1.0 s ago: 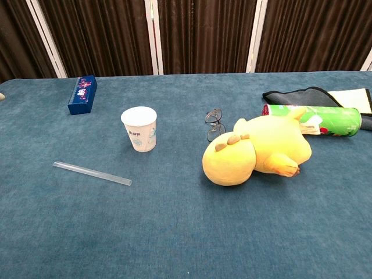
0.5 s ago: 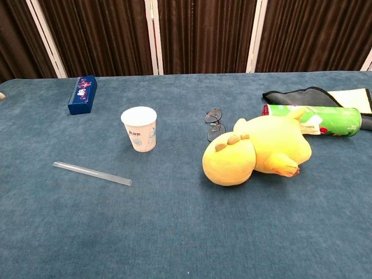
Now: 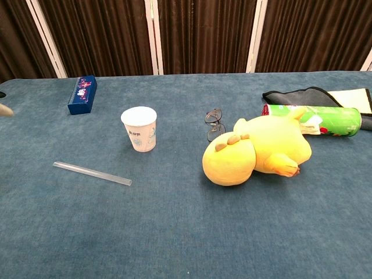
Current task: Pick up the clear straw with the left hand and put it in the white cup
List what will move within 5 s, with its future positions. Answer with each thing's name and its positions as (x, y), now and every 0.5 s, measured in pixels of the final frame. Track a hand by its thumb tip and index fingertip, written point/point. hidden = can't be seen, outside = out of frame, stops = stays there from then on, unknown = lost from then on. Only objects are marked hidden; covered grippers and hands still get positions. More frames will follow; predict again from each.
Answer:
clear plastic straw: (92, 173) (92, 173) (92, 173) (92, 173) (92, 173) (92, 173) (94, 175) (107, 135) (132, 85) (146, 85) (152, 92)
left robot hand: (0, 142)/(13, 114) (14, 166)/(27, 142) (67, 166)/(73, 157) (79, 173)/(85, 164) (86, 173)/(92, 164) (90, 177)/(94, 170) (94, 178)/(97, 174) (107, 138)/(110, 132) (130, 90)/(131, 83) (145, 90)/(146, 84) (146, 92)/(147, 85)

